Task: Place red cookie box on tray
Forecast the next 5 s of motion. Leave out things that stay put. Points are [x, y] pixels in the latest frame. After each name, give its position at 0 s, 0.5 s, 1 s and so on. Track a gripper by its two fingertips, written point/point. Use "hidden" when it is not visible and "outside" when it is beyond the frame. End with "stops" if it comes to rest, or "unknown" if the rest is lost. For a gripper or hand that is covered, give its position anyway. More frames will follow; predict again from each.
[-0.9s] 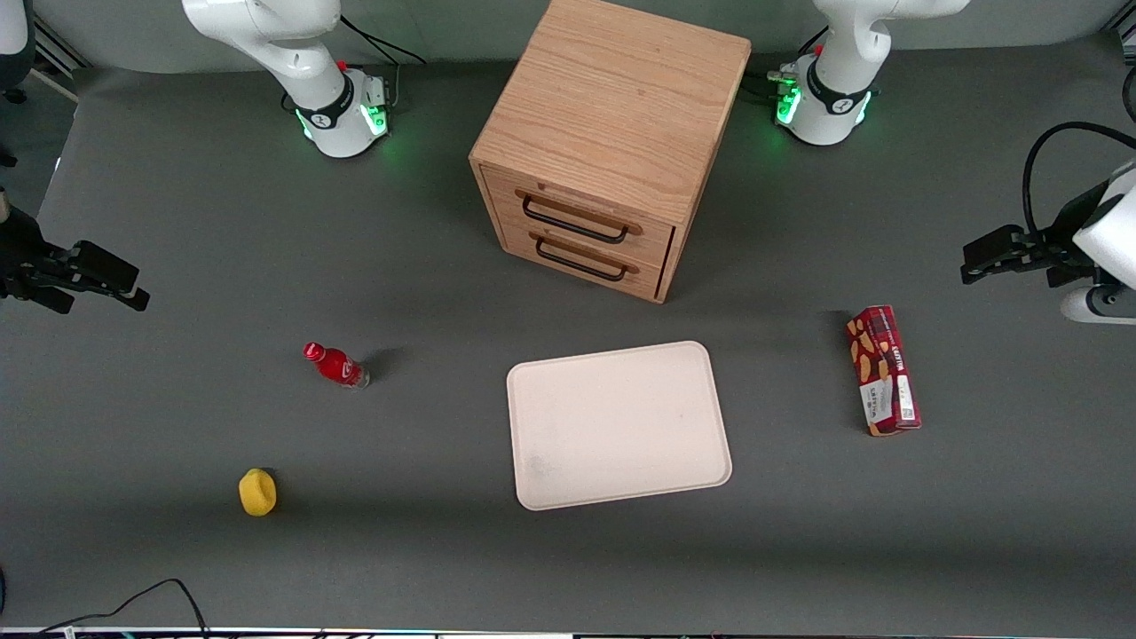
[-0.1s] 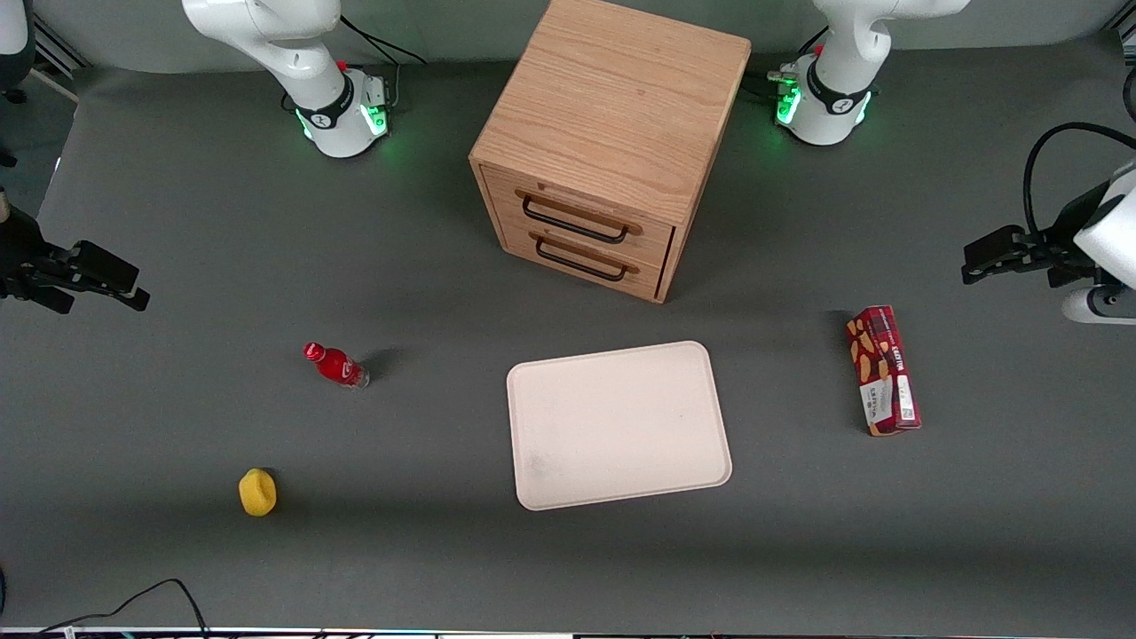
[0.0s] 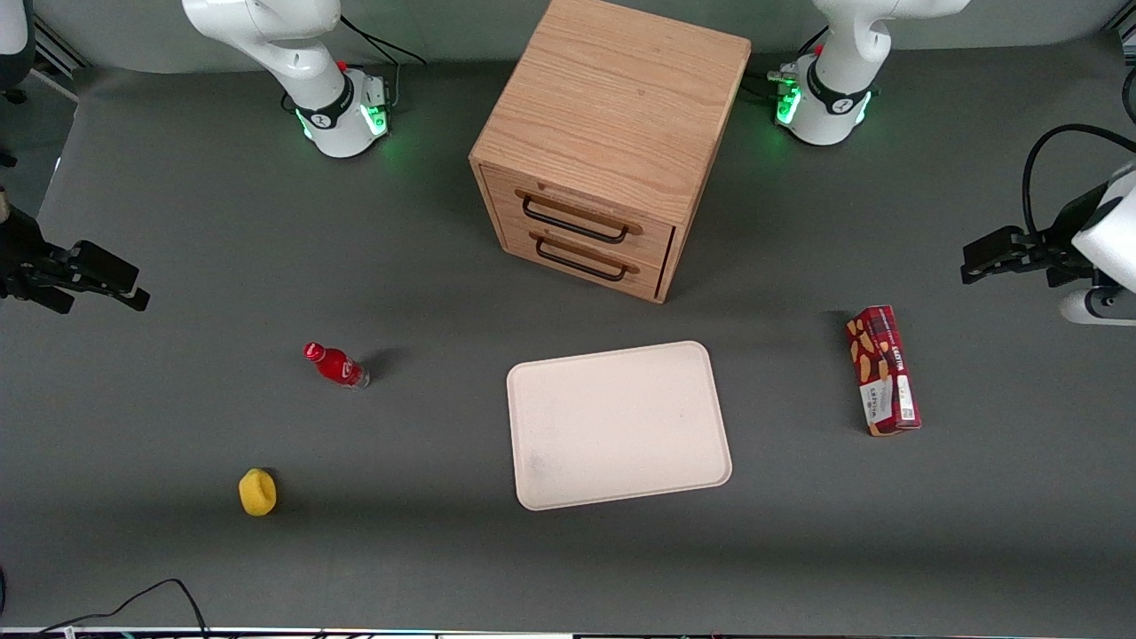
red cookie box: [882, 369] [882, 369] [882, 369] [882, 369] [882, 369] [882, 369] [881, 371] [846, 381] [734, 401] [698, 407] [698, 408]
gripper: [966, 276]/[1046, 279] [959, 277]/[1037, 279] [962, 278]/[1039, 280] [939, 307]/[1006, 306] [885, 339]/[939, 338] [878, 366]/[921, 364] [880, 370]/[888, 370] [847, 389]/[852, 388] [734, 401]/[739, 400] [695, 408]/[699, 407] [689, 417]/[719, 410]

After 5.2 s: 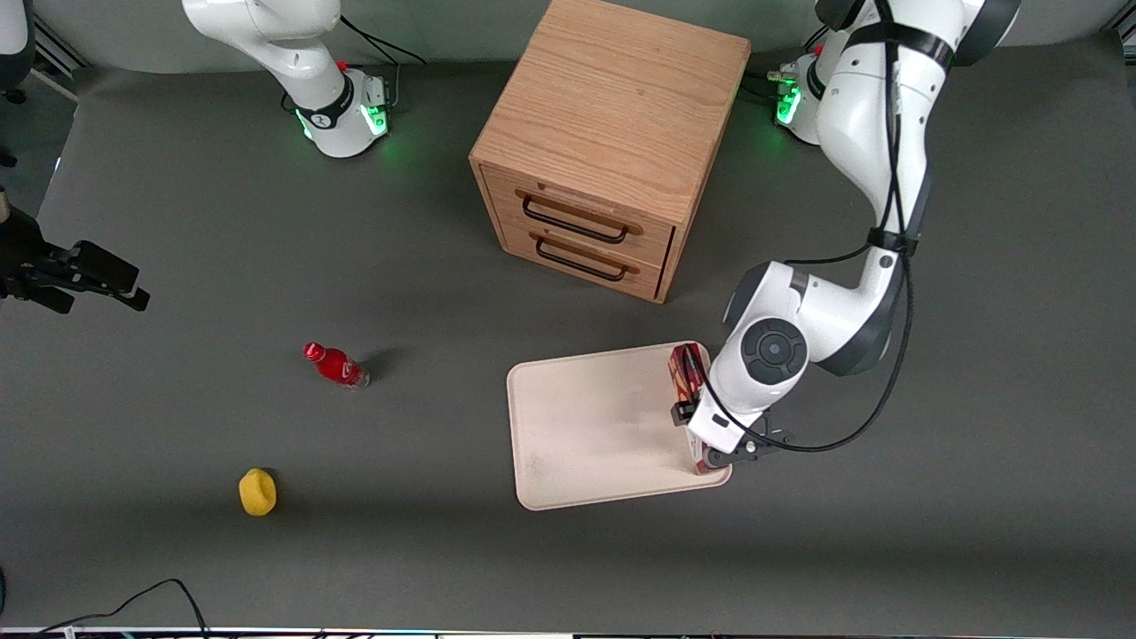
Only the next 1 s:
gripper: [690, 419]/[733, 408] [766, 387]/[826, 370] [923, 341]/[996, 332]

